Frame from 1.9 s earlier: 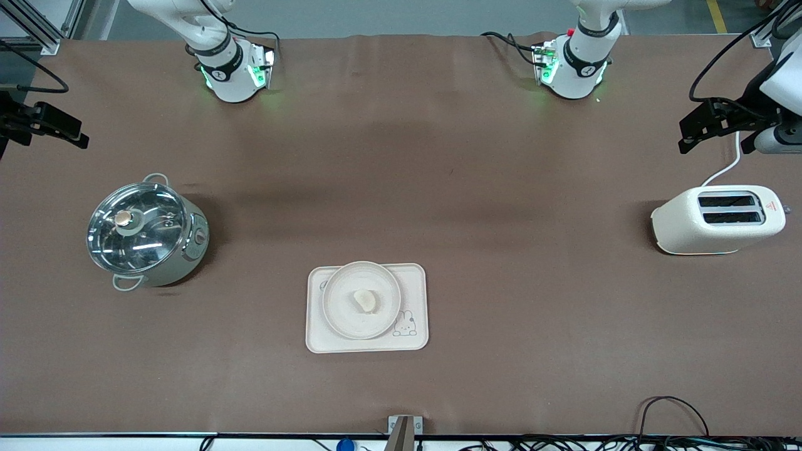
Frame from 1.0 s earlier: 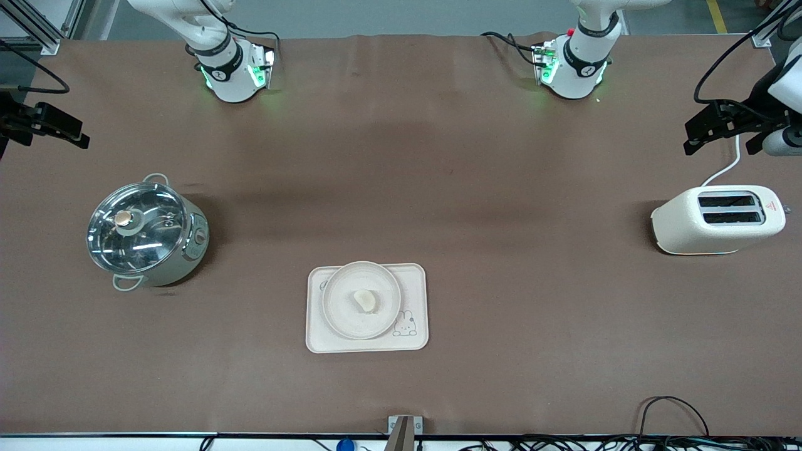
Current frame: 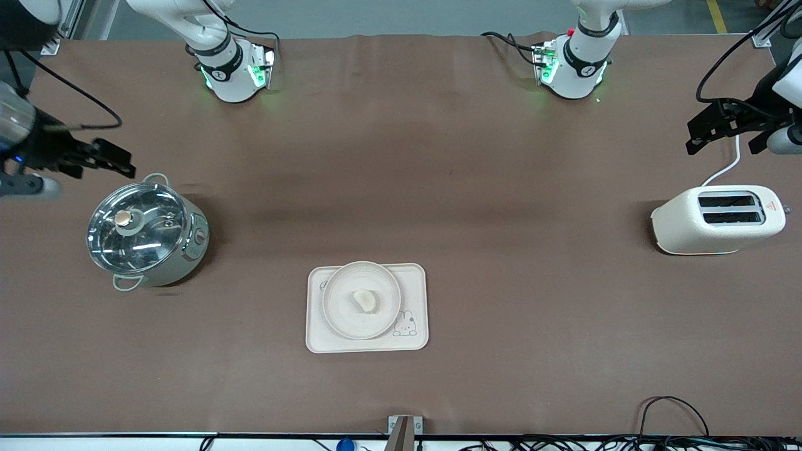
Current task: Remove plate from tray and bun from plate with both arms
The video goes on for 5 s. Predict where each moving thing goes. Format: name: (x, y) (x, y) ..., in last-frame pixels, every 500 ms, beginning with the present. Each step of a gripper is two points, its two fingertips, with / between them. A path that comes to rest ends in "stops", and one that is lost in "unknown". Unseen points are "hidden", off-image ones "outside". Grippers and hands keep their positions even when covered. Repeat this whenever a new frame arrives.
round cream plate: (361, 299) (361, 299) (361, 299) (361, 299) (361, 299) (361, 300) (362, 300) (363, 301) (366, 301) (371, 272) (374, 242)
small white bun: (363, 301) (363, 301) (363, 301) (363, 301) (363, 301) (364, 301) (365, 301) (366, 302) (369, 301) (374, 272) (377, 242)
robot's left gripper: (691, 150)/(749, 149) (691, 151)/(749, 150) (690, 151)/(748, 150) (687, 155)/(745, 154) (685, 158)/(741, 157) (684, 159)/(741, 158) (683, 161)/(739, 160) (683, 161)/(739, 160) (682, 161)/(738, 160) stops
robot's right gripper: (82, 173)/(131, 173) (151, 218)/(192, 219) (202, 251)/(238, 254) (256, 277)/(288, 283) (289, 287)/(319, 293) (309, 290)/(336, 295) (317, 291)/(334, 294) (327, 293)/(329, 293) (330, 295)/(332, 295) (347, 278)/(348, 278) (339, 235)/(340, 235)

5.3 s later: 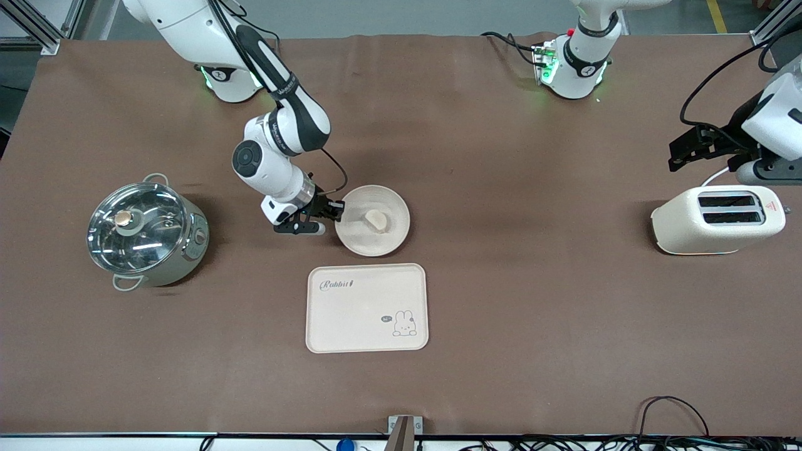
small white bun: (376, 220) (370, 215) (370, 215) (370, 215) (370, 215) (370, 215) (370, 215) (370, 215) (378, 225) (425, 247) (506, 268)
robot's left gripper: (672, 167)/(727, 167) (660, 179)/(713, 180) (537, 205)/(583, 206) (439, 229)/(478, 227) (383, 221)/(415, 211) (366, 223)/(392, 207) (361, 222)/(380, 209) (365, 221)/(376, 213) (363, 225)/(372, 219) (421, 257)/(431, 249) (518, 280)/(529, 273)
robot's right gripper: (336, 218)/(338, 218) (327, 215)/(335, 215) (294, 221)/(320, 224) (251, 225)/(278, 229) (198, 218)/(231, 219) (116, 209)/(156, 210) (58, 172)/(106, 173) (27, 144)/(83, 146) (21, 141)/(77, 144) (29, 145)/(83, 149) (19, 132)/(73, 138)

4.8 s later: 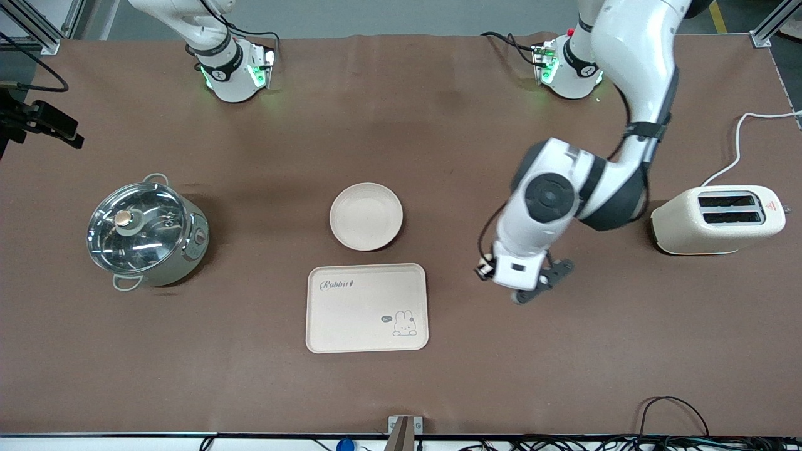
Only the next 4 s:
small white bun: (489, 266) (541, 272) (544, 271) (553, 275) stops
robot's left gripper: (493, 275)/(503, 268) (540, 282)/(552, 275) (535, 279)/(546, 272) (554, 289)/(574, 275) (567, 293)/(599, 275) (638, 274)/(686, 266) (679, 222)/(737, 220) (691, 178)/(751, 180) (681, 151)/(738, 155)
robot's right gripper: (25, 138)/(79, 143) (32, 138)/(84, 143) (43, 142)/(94, 145) (51, 144)/(102, 146) (50, 145)/(100, 148) (50, 147)/(101, 150) stops

